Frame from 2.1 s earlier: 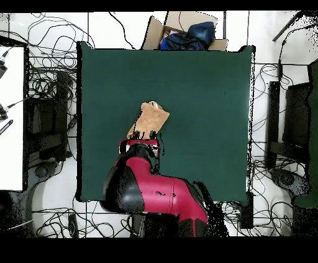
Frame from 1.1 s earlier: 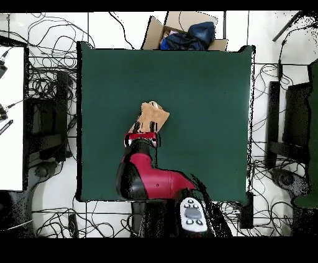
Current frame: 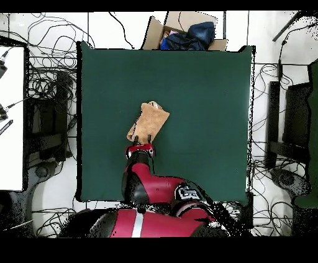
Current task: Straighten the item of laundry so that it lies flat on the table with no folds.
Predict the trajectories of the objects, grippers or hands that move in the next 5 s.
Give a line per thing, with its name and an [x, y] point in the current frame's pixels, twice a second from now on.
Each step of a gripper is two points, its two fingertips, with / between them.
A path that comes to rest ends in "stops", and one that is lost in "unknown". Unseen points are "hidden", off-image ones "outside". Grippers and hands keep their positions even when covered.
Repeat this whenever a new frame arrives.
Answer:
gripper: [137, 137]/[146, 136] [134, 139]/[142, 137] [131, 140]/[140, 138] [129, 140]/[138, 138] [126, 140]/[134, 138] [131, 143]/[139, 141] [136, 145]/[144, 143] [141, 146]/[149, 144] [146, 145]/[154, 143] [145, 139]/[147, 138] [143, 136]/[143, 136]

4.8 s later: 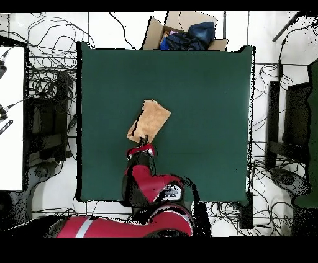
tan towel: [150, 122] [150, 121] [146, 116] [144, 110] [145, 111] [139, 130] [133, 139] [129, 143] [126, 161] [126, 182] [126, 184]
gripper: [143, 137]/[143, 137] [143, 136]/[143, 136] [144, 133]/[144, 133] [156, 122]/[156, 122] [134, 127]/[134, 127] [124, 148]/[124, 148] [120, 152]/[120, 152] [111, 160]/[111, 160] [115, 182]/[115, 182] [126, 206]/[126, 206] [123, 205]/[123, 205]

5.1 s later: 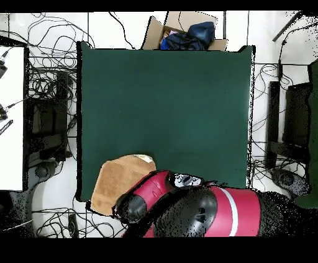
gripper: [122, 205]/[122, 205] [122, 206]/[122, 205] [118, 208]/[125, 203] [120, 205]/[126, 199] [121, 193]/[129, 188] [123, 189]/[132, 185] [128, 186]/[136, 181] [134, 179]/[142, 174] [137, 169]/[144, 162] [143, 162]/[150, 155] [146, 158]/[152, 151]

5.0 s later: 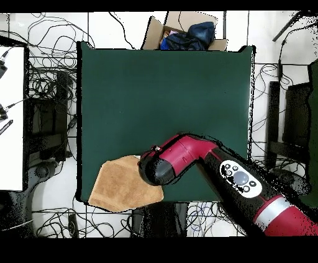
gripper: [146, 158]/[152, 151] [136, 157]/[141, 149] [130, 161]/[134, 153] [133, 164]/[138, 156] [135, 161]/[140, 153] [140, 158]/[145, 151] [143, 160]/[147, 153] [144, 162]/[149, 156] [143, 162]/[149, 156] [144, 166]/[150, 160] [146, 172]/[152, 166]

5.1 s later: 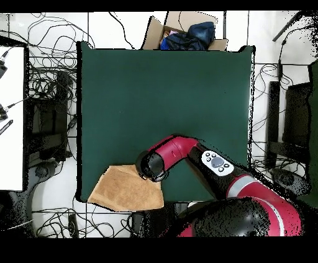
gripper: [146, 173]/[151, 167] [148, 171]/[148, 171] [148, 171]/[148, 171] [144, 155]/[144, 155] [137, 134]/[137, 134] [135, 161]/[135, 161] [147, 179]/[147, 179] [145, 171]/[145, 171] [146, 167]/[146, 167] [144, 164]/[148, 160] [146, 164]/[152, 158]

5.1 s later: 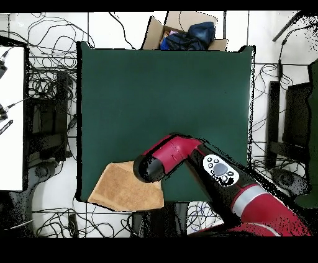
tan towel: [128, 187] [128, 187] [128, 187] [127, 188] [127, 188] [127, 188] [127, 185] [125, 181] [122, 175] [119, 169] [120, 169]
gripper: [145, 164]/[151, 157] [147, 168]/[153, 161] [148, 174]/[153, 167] [148, 176]/[153, 170] [147, 179]/[153, 173] [150, 176]/[150, 176] [149, 174]/[149, 174] [145, 162]/[145, 162] [140, 155]/[140, 155] [123, 148]/[123, 148] [124, 148]/[124, 148]

